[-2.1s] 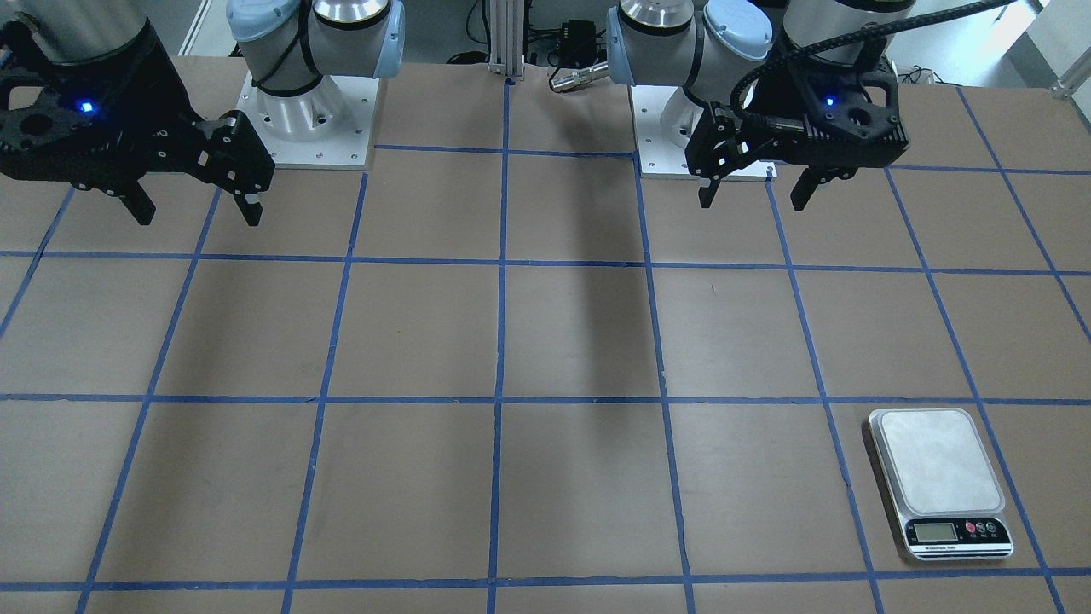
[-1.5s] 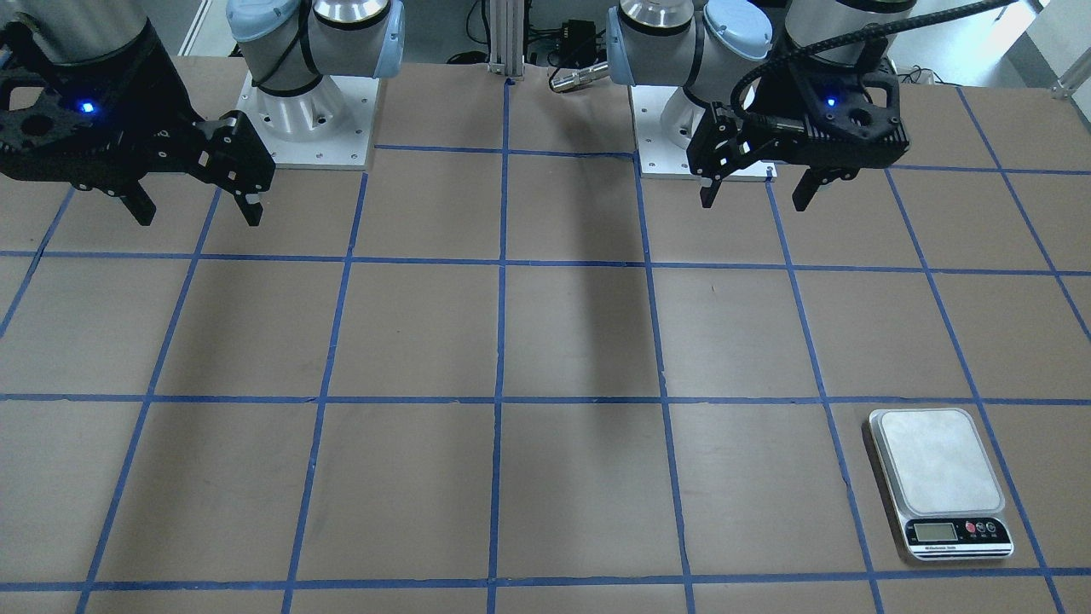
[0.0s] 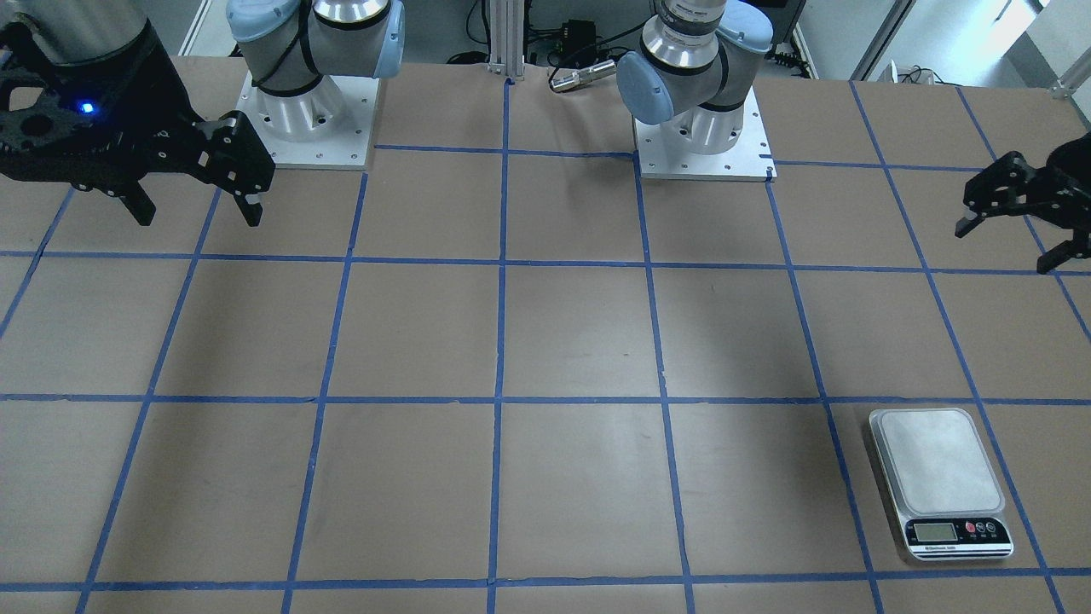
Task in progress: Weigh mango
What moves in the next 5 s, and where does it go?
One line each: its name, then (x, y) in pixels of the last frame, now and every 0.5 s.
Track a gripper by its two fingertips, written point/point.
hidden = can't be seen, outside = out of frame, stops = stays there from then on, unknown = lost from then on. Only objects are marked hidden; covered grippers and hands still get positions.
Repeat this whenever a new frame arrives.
robot's left gripper: (1057, 282)/(984, 248) outside/(1060, 313) outside outside outside outside outside outside outside outside outside

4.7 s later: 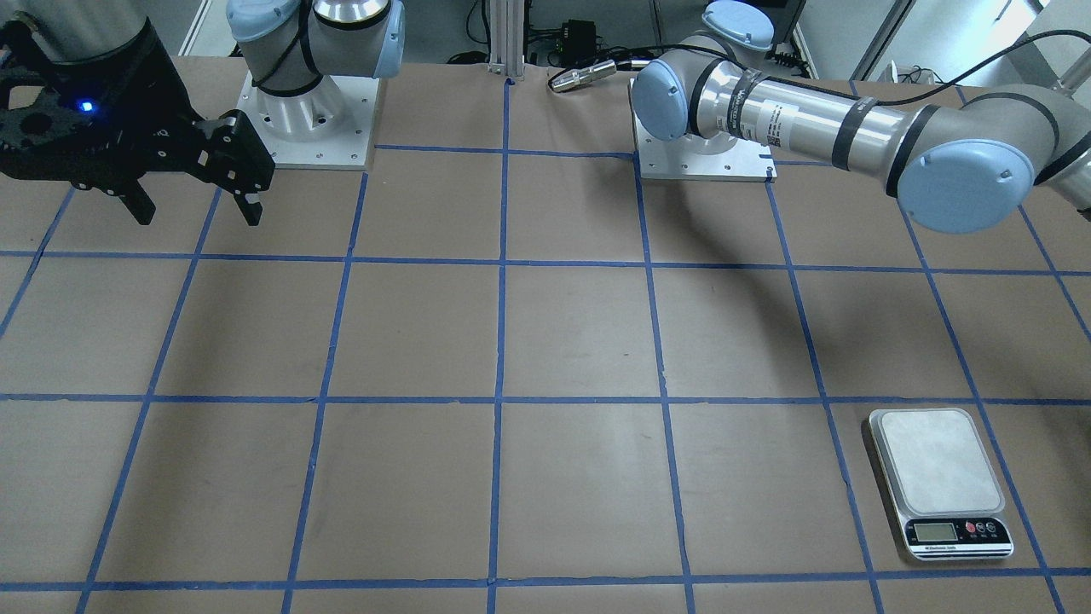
red and yellow mango: hidden hidden hidden hidden (1074, 460) (1036, 459) (990, 458) (960, 457) stops
robot's left gripper: outside outside outside outside (1084, 491)/(1062, 448) (1006, 485)/(984, 444) (959, 481)/(939, 441) (955, 486)/(935, 446) (966, 492)/(936, 432) (994, 465)/(959, 403) (1000, 377)/(965, 313)

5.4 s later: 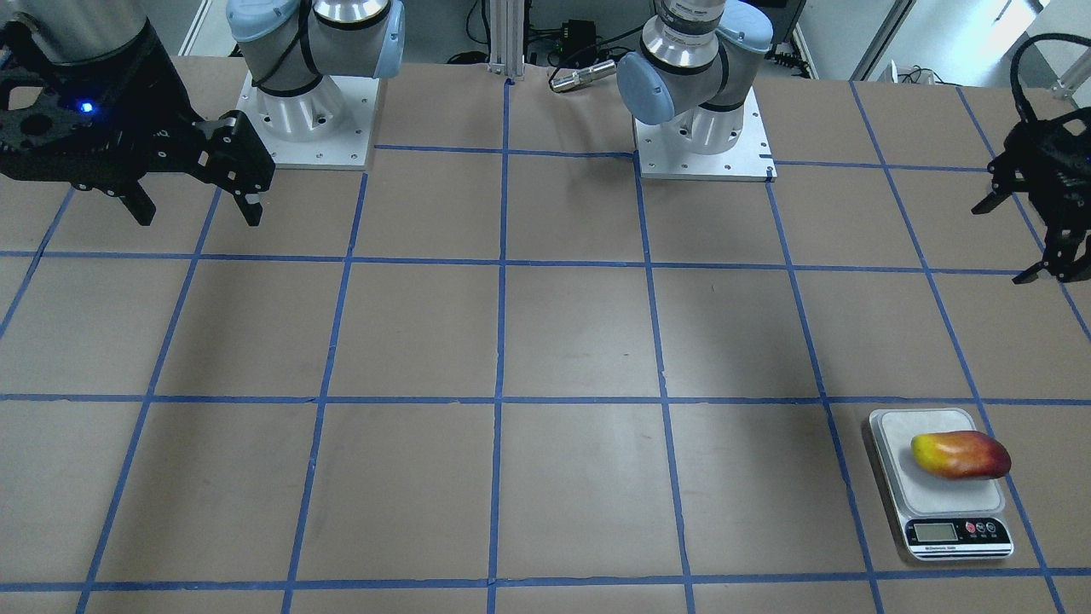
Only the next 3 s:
robot's left gripper: (1015, 283)/(977, 219) (992, 224)/(940, 164) (909, 217)/(850, 162) (801, 208)/(731, 167) (767, 201)/(687, 184) (779, 209)/(695, 205) (780, 210)/(696, 206)

